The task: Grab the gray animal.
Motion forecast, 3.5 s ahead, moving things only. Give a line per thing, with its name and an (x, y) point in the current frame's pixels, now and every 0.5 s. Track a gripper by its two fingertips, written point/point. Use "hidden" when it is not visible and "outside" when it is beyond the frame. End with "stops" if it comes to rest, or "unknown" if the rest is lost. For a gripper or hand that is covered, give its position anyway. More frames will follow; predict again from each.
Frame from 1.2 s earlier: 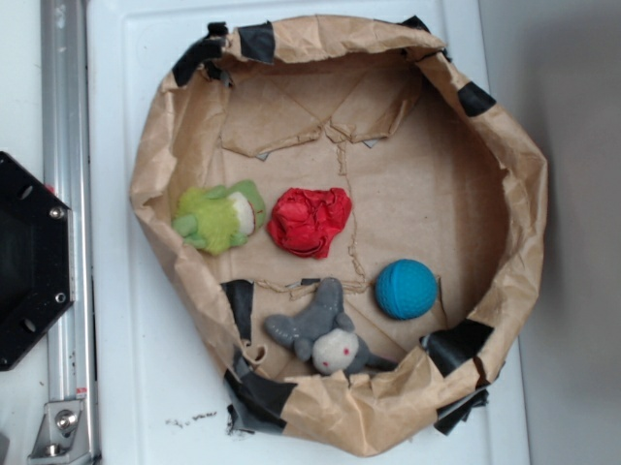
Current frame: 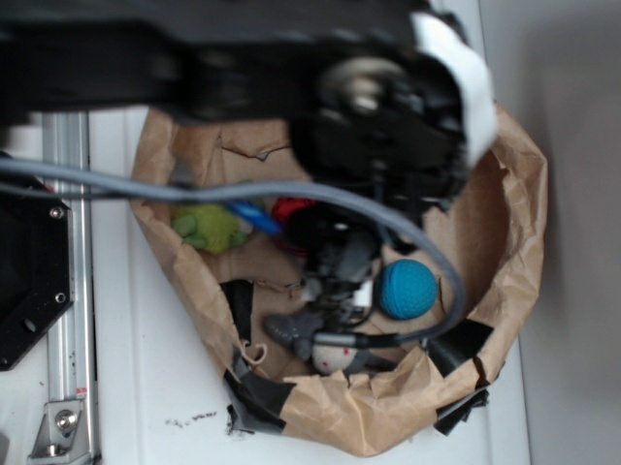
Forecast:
gray plush animal: (324, 334) (324, 334) (324, 334) (326, 340) (328, 351) (330, 353) hidden hidden
blue rubber ball: (407, 289) (407, 289) (407, 289) hidden hidden hidden hidden (376, 190)
black robot gripper: (315, 174)/(396, 190) (318, 198)/(394, 228) (324, 215)/(395, 257) (338, 241)/(403, 286) (328, 289)/(387, 330) (338, 291)/(377, 317) (376, 225)/(416, 248) (405, 164)/(451, 179)

